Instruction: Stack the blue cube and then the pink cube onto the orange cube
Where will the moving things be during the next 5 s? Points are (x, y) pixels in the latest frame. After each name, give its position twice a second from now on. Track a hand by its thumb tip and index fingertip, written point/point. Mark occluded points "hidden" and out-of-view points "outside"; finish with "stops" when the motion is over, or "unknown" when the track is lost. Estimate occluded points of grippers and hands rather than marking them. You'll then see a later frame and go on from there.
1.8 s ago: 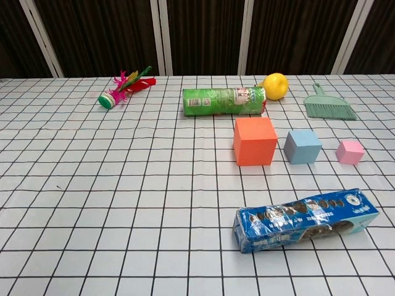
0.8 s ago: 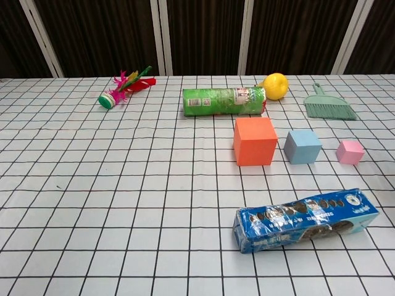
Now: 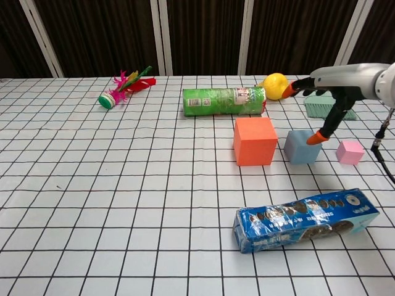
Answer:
blue cube: (302, 147) (302, 147) (302, 147) (302, 146) (301, 143) (301, 141) (299, 127) (285, 109) (258, 106) (245, 111) (245, 111)
robot hand: (308, 142)/(284, 96) (309, 148)/(289, 112) (309, 151)/(294, 122) (299, 151)/(288, 128) (295, 142)/(287, 125) (297, 137)/(289, 124) (295, 123)/(287, 109) (281, 106)/(272, 91) (251, 102)/(242, 87) (236, 107)/(229, 93) (237, 107)/(229, 93)

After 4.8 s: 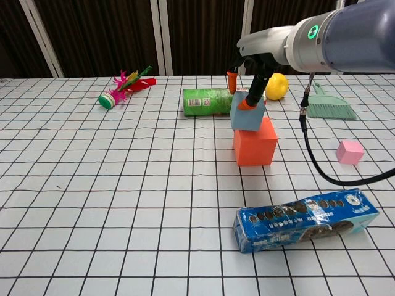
blue cube: (248, 111) (239, 110) (245, 109) (250, 110) (254, 113) (251, 117) stops
robot hand: (239, 107)/(232, 93) (233, 107)/(223, 93) (239, 104)/(229, 91) (244, 106)/(234, 92) (248, 106)/(240, 95) (251, 106)/(243, 98) (251, 105)/(238, 93) (261, 98)/(241, 59) (250, 109)/(245, 69) (239, 110)/(241, 73) (261, 113)/(264, 81)

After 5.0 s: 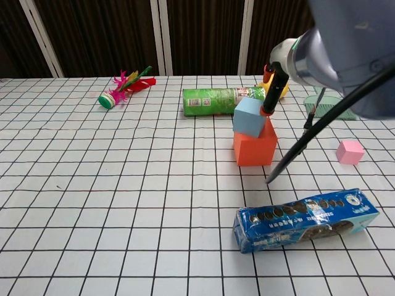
blue cube: (251, 117) (251, 115) (255, 115) (252, 116) (252, 116) (252, 116) (252, 116) (252, 113) (251, 109) (240, 110) (228, 114)
robot hand: (262, 113)/(265, 82) (264, 115)/(265, 88) (272, 118)/(274, 87) (265, 132)/(268, 97) (250, 120)/(258, 93) (246, 126)/(257, 91) (250, 125)/(260, 93) (254, 120)/(262, 93) (252, 113)/(260, 90) (244, 115)/(247, 92) (235, 120)/(231, 95)

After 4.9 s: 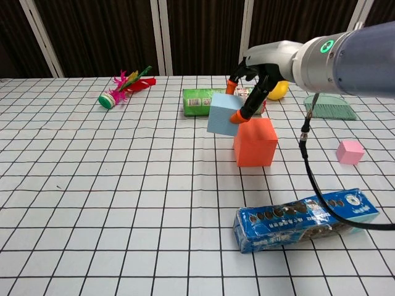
blue cube: (225, 114) (236, 114) (232, 109) (233, 110) (239, 110) (245, 112) (249, 114) (253, 114) (258, 113) stops
robot hand: (232, 120)/(229, 95) (244, 119)/(238, 96) (240, 115)/(235, 92) (242, 116)/(235, 93) (248, 116)/(240, 92) (255, 118)/(245, 94) (258, 120)/(249, 97) (263, 120)/(254, 96) (268, 118)/(259, 95) stops

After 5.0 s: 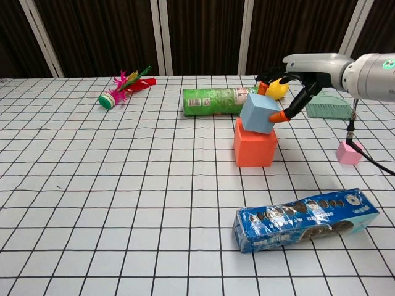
blue cube: (260, 113) (256, 115) (257, 113) (256, 114) (256, 115) (255, 117) (256, 111) (260, 113) (255, 117) stops
robot hand: (270, 119)/(260, 96) (267, 121)/(256, 97) (267, 119)/(257, 96) (266, 120)/(256, 96) (265, 121)/(256, 97) (264, 123)/(256, 100) (267, 116)/(255, 94) (271, 123)/(255, 93) (274, 129)/(254, 94) (310, 136)/(286, 97) (343, 143)/(321, 111)

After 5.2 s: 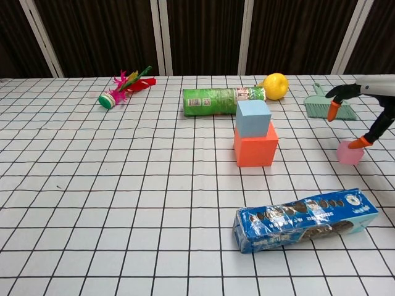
robot hand: (349, 146)/(330, 120) (348, 148)/(330, 124) (354, 151)/(338, 127) (353, 156)/(338, 133) (350, 156)/(337, 134) (351, 153)/(339, 134) (351, 151)/(340, 133) (353, 152)/(339, 131) (354, 154)/(339, 132) (352, 155)/(343, 138) (352, 157)/(344, 139)

